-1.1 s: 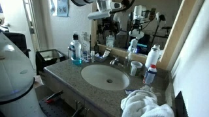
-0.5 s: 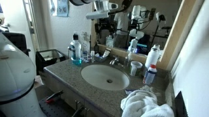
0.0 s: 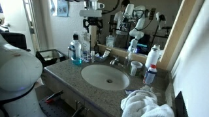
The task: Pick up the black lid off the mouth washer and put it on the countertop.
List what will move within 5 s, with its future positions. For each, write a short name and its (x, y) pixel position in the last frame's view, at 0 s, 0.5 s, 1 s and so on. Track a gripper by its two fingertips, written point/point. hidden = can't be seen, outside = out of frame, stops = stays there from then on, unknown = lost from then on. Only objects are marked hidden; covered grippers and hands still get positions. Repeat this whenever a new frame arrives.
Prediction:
black lid: (75, 37) (75, 37) (75, 37) (75, 37) (75, 37) (75, 37) (75, 37) (77, 36) (80, 32) (84, 29) (89, 35)
gripper: (100, 33)/(89, 33) (91, 33)/(81, 32) (87, 33)/(77, 31) (82, 32)/(72, 31) (80, 33)/(70, 32) (80, 35)/(70, 35) (78, 36)/(73, 36) (79, 35)/(75, 35) (84, 30)/(79, 30) (86, 27)/(81, 27) (95, 32)/(90, 32)

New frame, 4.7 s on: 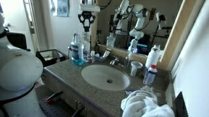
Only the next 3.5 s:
black lid: (87, 29) (91, 40) (86, 47) (80, 54) (75, 60) (73, 62) (71, 65) (71, 66)
gripper: (89, 28)/(85, 28) (95, 38)/(90, 38) (88, 51)/(82, 50) (83, 56)/(78, 56) (78, 59)/(72, 58) (76, 61)/(71, 60) (78, 60)/(69, 60) (81, 56)/(71, 56)

